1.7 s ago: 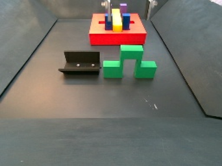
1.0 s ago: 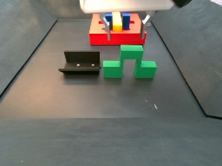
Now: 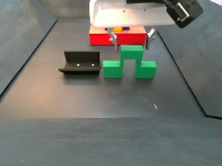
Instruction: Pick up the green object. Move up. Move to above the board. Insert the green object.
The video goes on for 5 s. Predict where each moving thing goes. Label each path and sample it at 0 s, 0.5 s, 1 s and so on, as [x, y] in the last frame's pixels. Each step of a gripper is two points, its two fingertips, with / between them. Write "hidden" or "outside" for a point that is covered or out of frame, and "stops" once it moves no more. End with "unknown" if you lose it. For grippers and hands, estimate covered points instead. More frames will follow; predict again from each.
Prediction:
green arch-shaped block: [130, 62] [130, 63] [131, 63] [132, 62] [133, 60] [132, 57] [130, 54] [132, 39] [138, 8] hidden hidden
gripper: [116, 50]/[145, 49] [119, 57]/[146, 56] [119, 61]/[147, 60] [119, 60]/[146, 59] [126, 57]/[138, 57] [124, 53]/[136, 53] [123, 53]/[136, 53] [124, 39]/[137, 38] outside outside outside

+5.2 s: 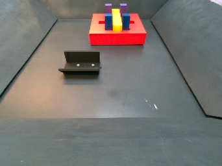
green arch-shaped block: hidden hidden hidden [116, 1] [116, 2] [117, 4] [117, 5] [117, 6] [117, 8] [118, 10] [118, 12]
gripper: outside outside outside outside outside outside [113, 2]/[122, 2] [111, 1]/[120, 2] [112, 3]/[121, 4] [113, 7]/[121, 7] [111, 6]/[120, 7]

